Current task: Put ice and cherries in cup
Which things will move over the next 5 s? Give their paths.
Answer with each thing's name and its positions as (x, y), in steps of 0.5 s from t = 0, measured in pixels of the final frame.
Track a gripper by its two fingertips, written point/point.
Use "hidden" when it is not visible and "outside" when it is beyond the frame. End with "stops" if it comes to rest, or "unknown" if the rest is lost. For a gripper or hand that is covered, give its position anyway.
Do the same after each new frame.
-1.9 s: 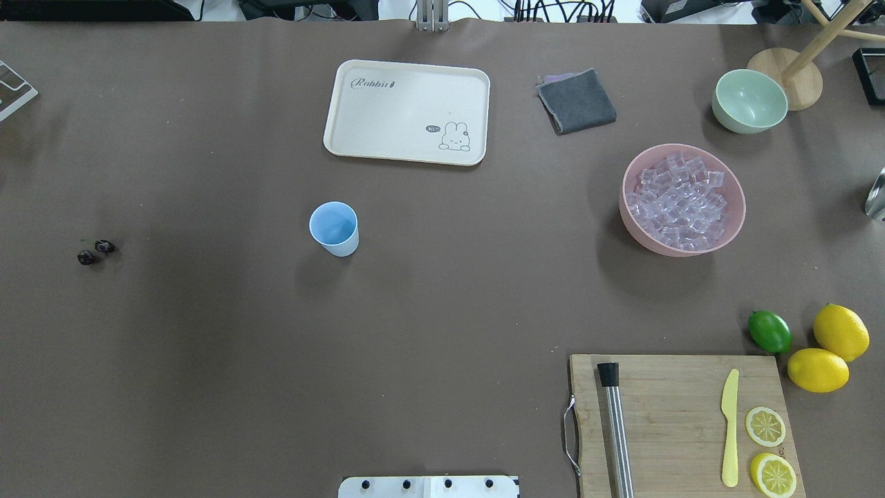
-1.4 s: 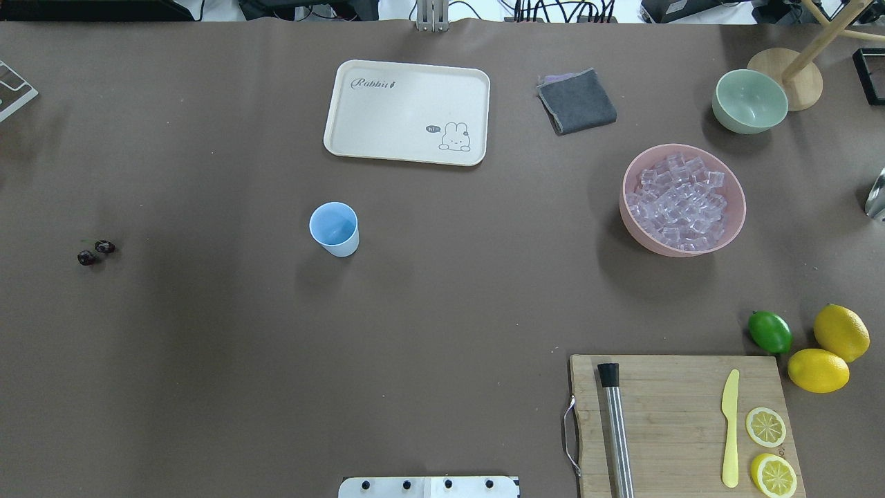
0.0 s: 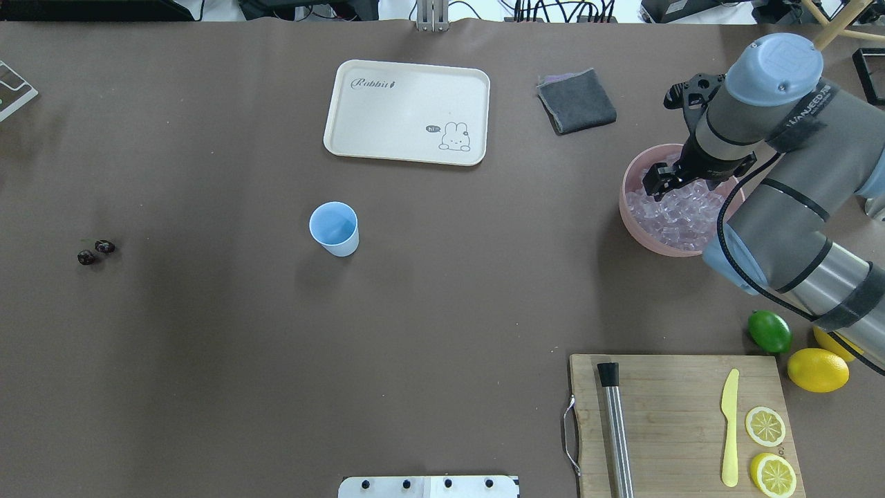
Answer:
clear ice cube: (661, 191) hidden hidden (661, 191) (661, 191) (661, 191) (663, 191) (662, 191) (647, 157) (589, 140) hidden
robot's right gripper: (657, 196)/(708, 185) (661, 208)/(708, 197) (667, 208)/(696, 202) (672, 192)/(681, 190) (665, 185)/(681, 183) (647, 185)/(696, 177) (645, 191)/(690, 183) (655, 190)/(669, 188) (648, 163)/(662, 161) (572, 136)/(587, 137) (412, 164)/(427, 166)

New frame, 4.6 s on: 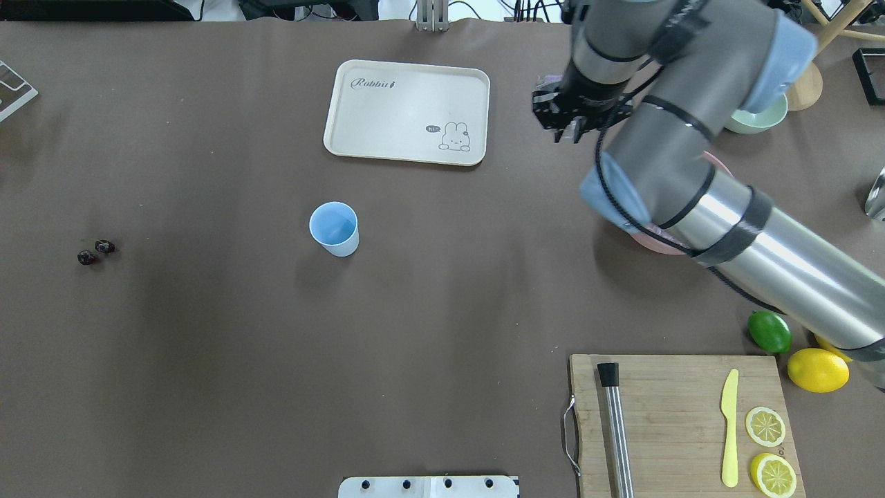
clear ice cube: (567, 140) hidden hidden (330, 237) stops
clear ice cube: hidden (665, 187) (665, 187) (665, 187) (665, 187) hidden (665, 187) (665, 187) (666, 187) (656, 171) (646, 156)
robot's right gripper: (536, 142)/(551, 142) (376, 171)/(392, 173) (329, 193)/(344, 196) (320, 200)/(363, 206) (445, 182)/(499, 184) (641, 158)/(694, 149) (660, 168)/(712, 158) (640, 187)/(686, 178) (650, 191)/(678, 186) (653, 176)/(665, 173) (574, 145)/(587, 144)

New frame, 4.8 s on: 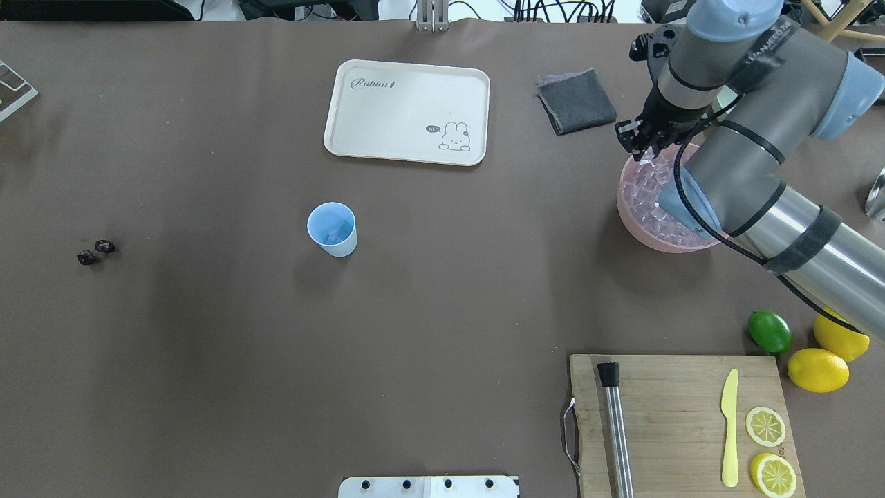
clear ice cube: (646, 156) hidden hidden hidden hidden (336, 232) stops
robot's right gripper: (633, 156)/(646, 154) (484, 152)/(497, 152) (359, 190)/(372, 192) (333, 205)/(346, 206) (318, 195)/(359, 200) (477, 191)/(532, 190) (663, 195)/(718, 186) (682, 198)/(735, 187) (678, 208)/(721, 200) (670, 217)/(706, 210) (676, 219)/(694, 216)

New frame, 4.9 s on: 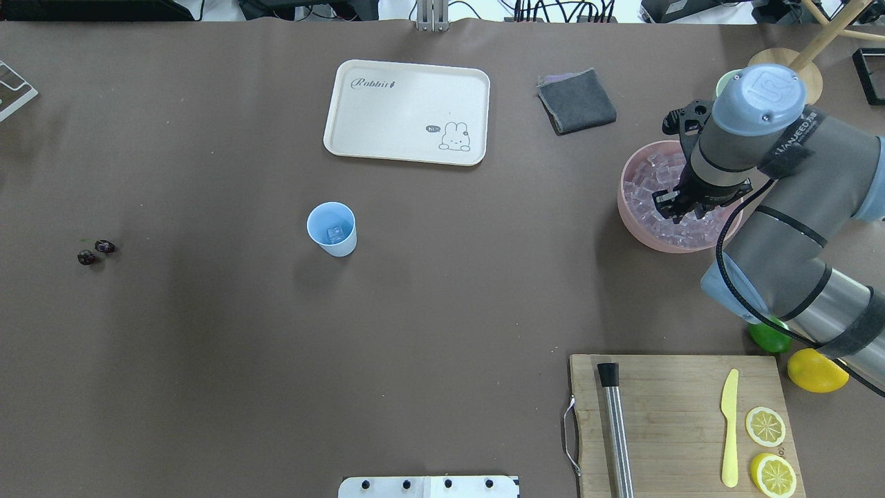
clear ice cube: (702, 212) (702, 213) (701, 214) (701, 213) (706, 213) (705, 214) (705, 214) (701, 208) (670, 177) hidden hidden
robot's right gripper: (675, 219)/(695, 215) (676, 217)/(688, 215) (672, 211)/(686, 208) (685, 205)/(702, 199) (697, 211)/(713, 206) (691, 213)/(715, 206) (692, 215)/(711, 209) (692, 214)/(707, 210) (670, 172)/(685, 168) (531, 142)/(547, 141) (385, 171)/(401, 171)

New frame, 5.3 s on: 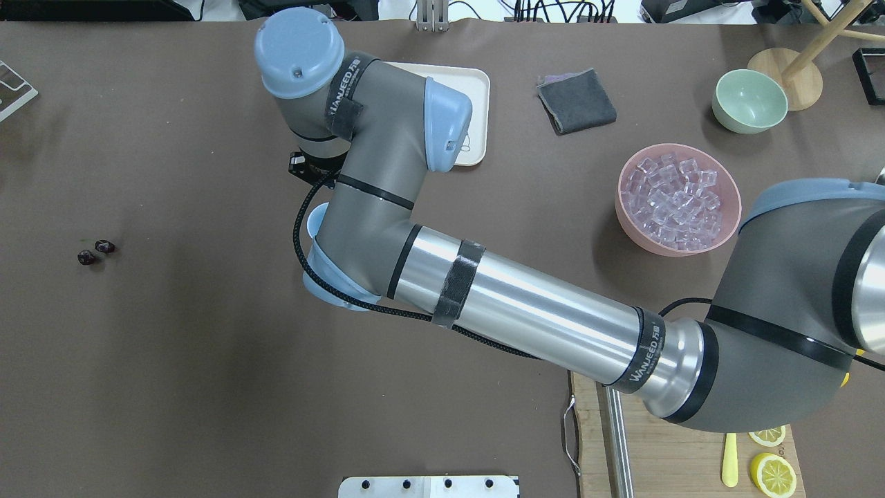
pair of dark cherries: (95, 252) (95, 252) (95, 252) (95, 252) (95, 252) (95, 252) (95, 252) (97, 252) (114, 221) (196, 143) (287, 144)
robot's left gripper: outside outside outside/(19, 92) (78, 146)/(127, 155) (90, 209)/(134, 221) (73, 235)/(112, 246) (77, 241)/(112, 250) (94, 245)/(106, 248) (113, 220)/(124, 222) (189, 126)/(202, 126) (295, 134)/(309, 132)
robot's right gripper: (345, 190)/(361, 191) (326, 202)/(343, 203) (318, 207)/(371, 208) (481, 170)/(536, 169) (704, 136)/(760, 133) (822, 133)/(881, 130) outside outside outside outside outside

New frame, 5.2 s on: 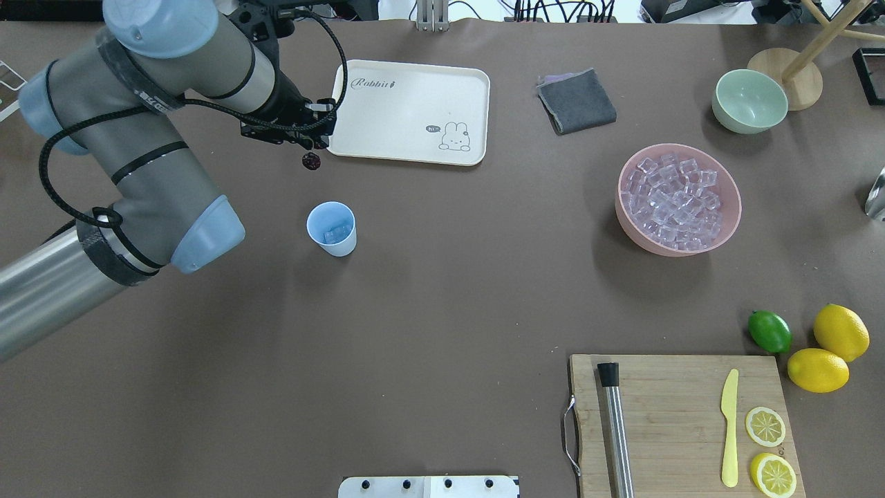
pair of dark cherries: (315, 152) (324, 162) (327, 167) (330, 174) (328, 193) (331, 210) (331, 218) (332, 227) stops
robot's left gripper: (311, 144)/(325, 142) (322, 155)/(337, 153) (324, 158)/(338, 156) (328, 165)/(342, 164) (323, 186)/(337, 185) (321, 193)/(339, 192) (287, 191)/(340, 188) (173, 151)/(227, 152) outside/(41, 99) outside outside

